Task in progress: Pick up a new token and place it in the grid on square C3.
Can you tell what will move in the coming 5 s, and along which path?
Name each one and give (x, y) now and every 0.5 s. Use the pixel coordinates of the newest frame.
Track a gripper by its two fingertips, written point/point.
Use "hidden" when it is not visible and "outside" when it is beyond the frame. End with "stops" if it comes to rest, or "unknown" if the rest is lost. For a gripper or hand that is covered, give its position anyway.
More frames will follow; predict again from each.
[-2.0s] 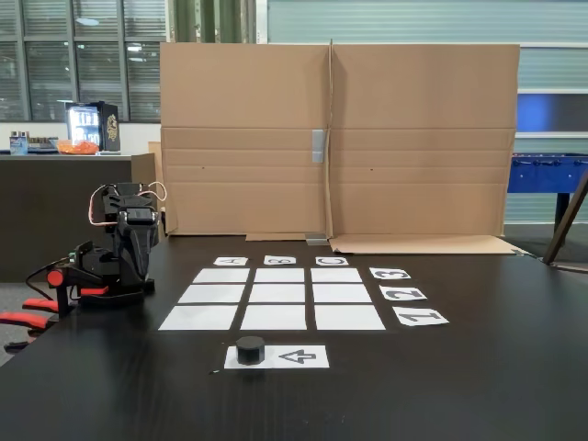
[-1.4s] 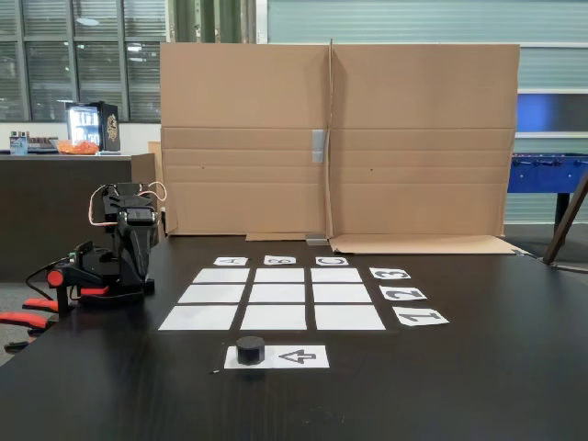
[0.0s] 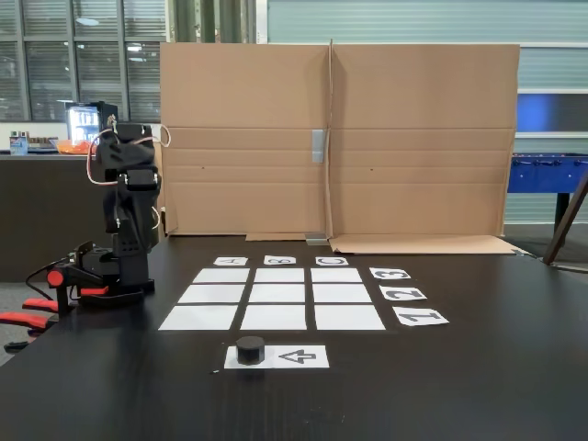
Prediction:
black cylindrical token: (250, 350) (250, 350) (250, 350) (250, 350) (250, 350) (250, 350) (250, 350) (249, 349) (247, 347) (245, 346) (248, 314)
gripper: (146, 254)/(147, 252) (150, 247)/(157, 241) (168, 251)/(182, 247) (186, 269)/(208, 270) (204, 293)/(230, 299) (224, 310)/(253, 319) (237, 326)/(269, 339) (236, 335)/(268, 353) (237, 343)/(266, 360) (237, 348)/(247, 354) (237, 328)/(247, 332)

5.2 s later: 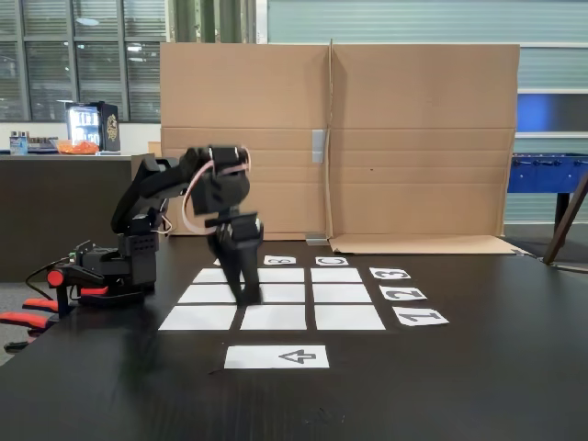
black cylindrical token: (251, 295) (279, 258) (307, 221) (322, 222) (333, 232) (340, 238) (339, 245) (337, 253) (336, 260) (341, 265) (346, 269)
gripper: (241, 303)/(251, 304) (279, 253)/(292, 249) (300, 229)/(315, 225) (316, 229)/(330, 224) (327, 240)/(341, 235) (336, 243)/(349, 238) (338, 252)/(351, 246) (336, 261)/(349, 256) (332, 264)/(345, 259) (331, 264)/(355, 255) (334, 254)/(371, 238)

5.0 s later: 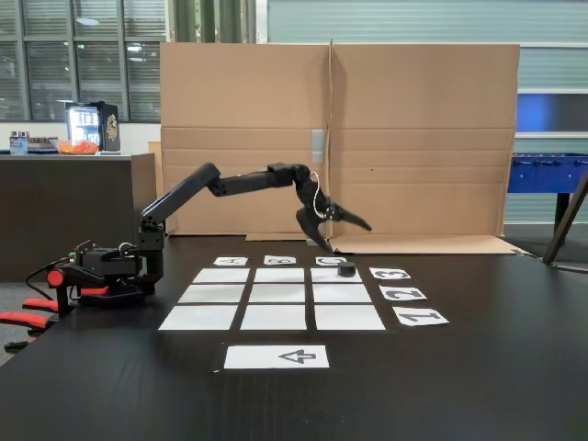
gripper: (334, 254)/(371, 238) (347, 218)/(381, 190) (338, 183)/(365, 142) (288, 175)/(305, 124) (204, 183)/(205, 178) (131, 224)/(131, 224) (114, 264)/(114, 264) (116, 282)/(116, 282) stops

